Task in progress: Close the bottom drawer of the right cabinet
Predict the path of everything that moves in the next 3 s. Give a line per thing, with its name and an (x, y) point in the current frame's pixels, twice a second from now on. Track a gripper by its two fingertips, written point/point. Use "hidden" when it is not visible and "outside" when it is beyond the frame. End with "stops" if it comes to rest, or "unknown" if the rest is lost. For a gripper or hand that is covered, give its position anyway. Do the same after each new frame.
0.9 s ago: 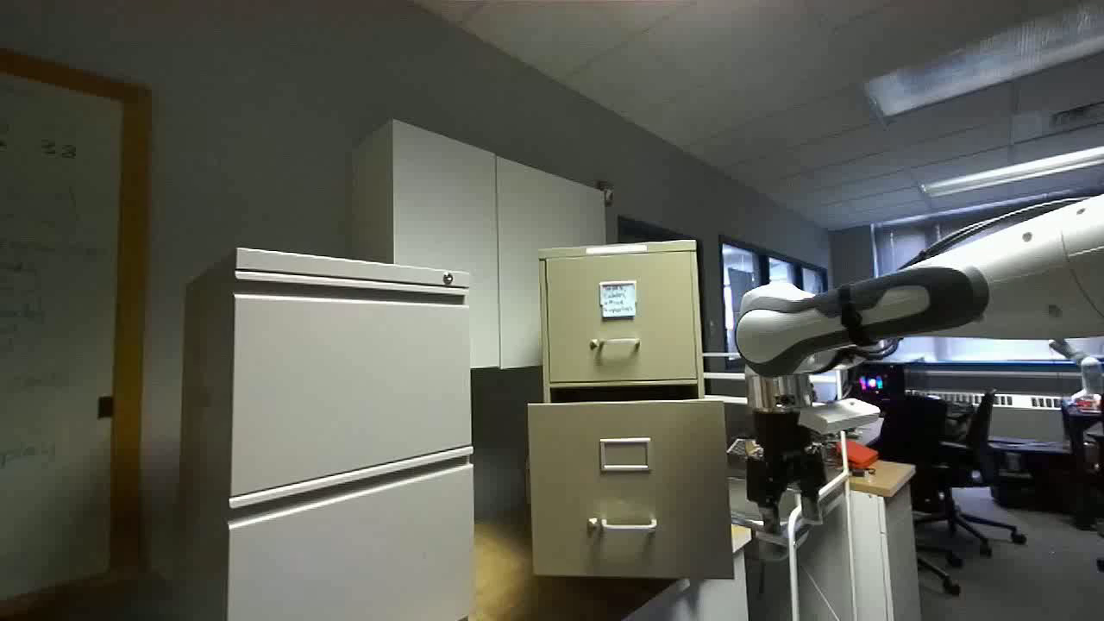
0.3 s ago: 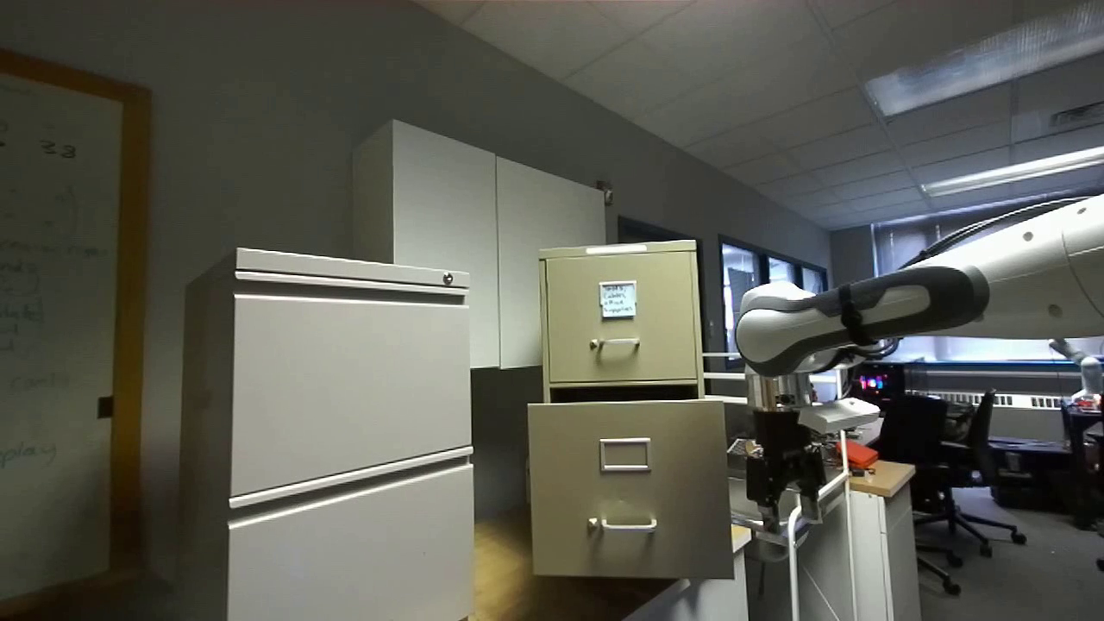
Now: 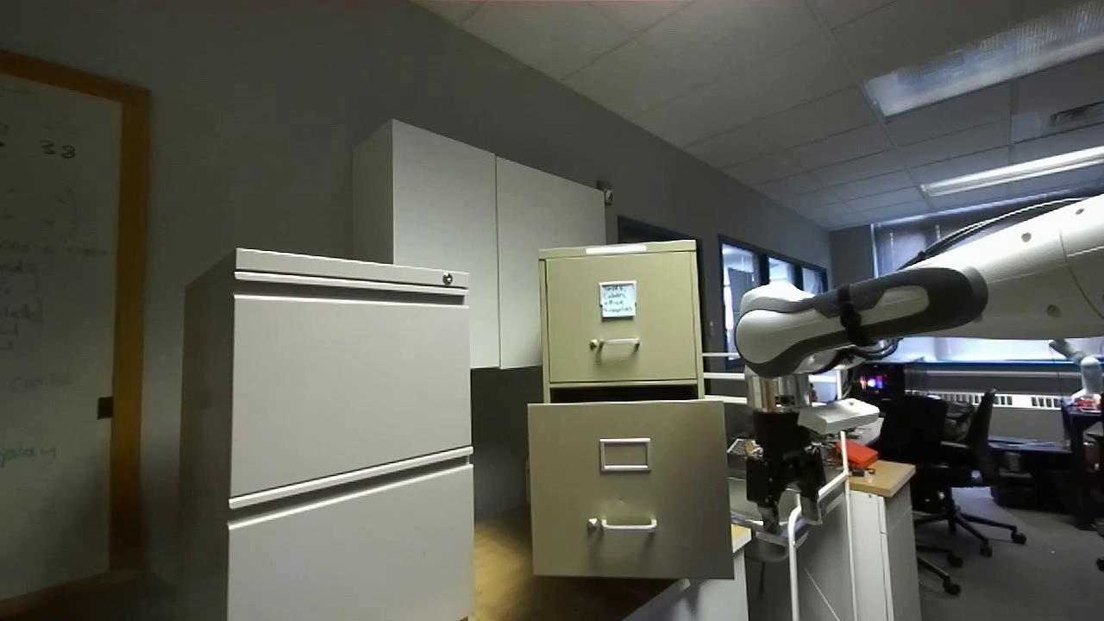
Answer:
beige metal filing drawer: (630, 488) (630, 488) (630, 488) (629, 479) (628, 468) (628, 457) (628, 452)
black robot gripper: (771, 528)/(812, 521) (746, 508)/(783, 497) (700, 478)/(726, 471) (679, 458)/(693, 452) (663, 441)/(669, 437) (661, 436)/(668, 433) (659, 433)/(666, 431)

